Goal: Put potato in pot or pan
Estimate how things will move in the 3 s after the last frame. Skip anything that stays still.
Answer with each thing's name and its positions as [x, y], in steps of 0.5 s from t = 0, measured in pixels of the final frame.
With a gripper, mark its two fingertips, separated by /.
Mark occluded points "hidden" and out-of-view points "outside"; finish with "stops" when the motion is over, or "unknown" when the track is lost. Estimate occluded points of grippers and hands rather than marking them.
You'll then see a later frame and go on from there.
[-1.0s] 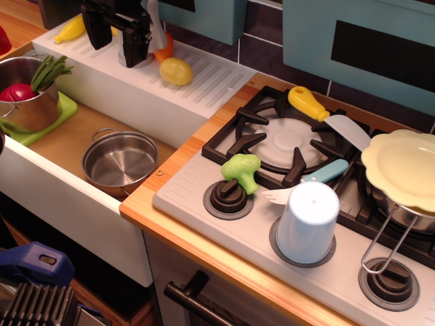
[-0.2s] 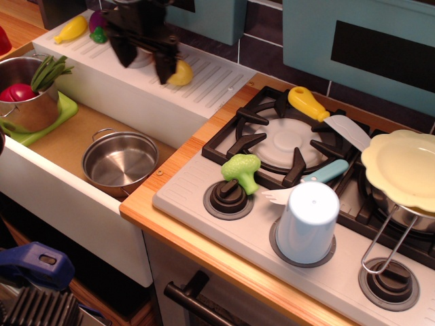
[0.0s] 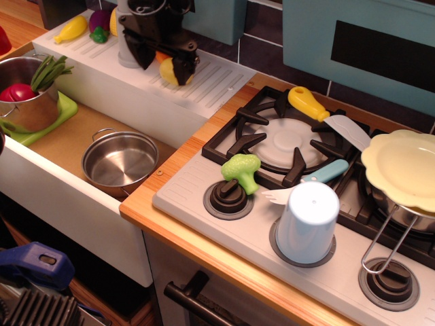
yellow toy potato: [176, 71] [179, 72] [182, 72] [180, 73] [179, 73] [148, 78] [117, 84]
black robot gripper: [145, 69]/[181, 86] [154, 75]/[190, 88] [164, 80]/[198, 91] [162, 81]/[197, 92] [160, 83]/[196, 93] [127, 85]/[163, 98] [94, 90]/[128, 105]

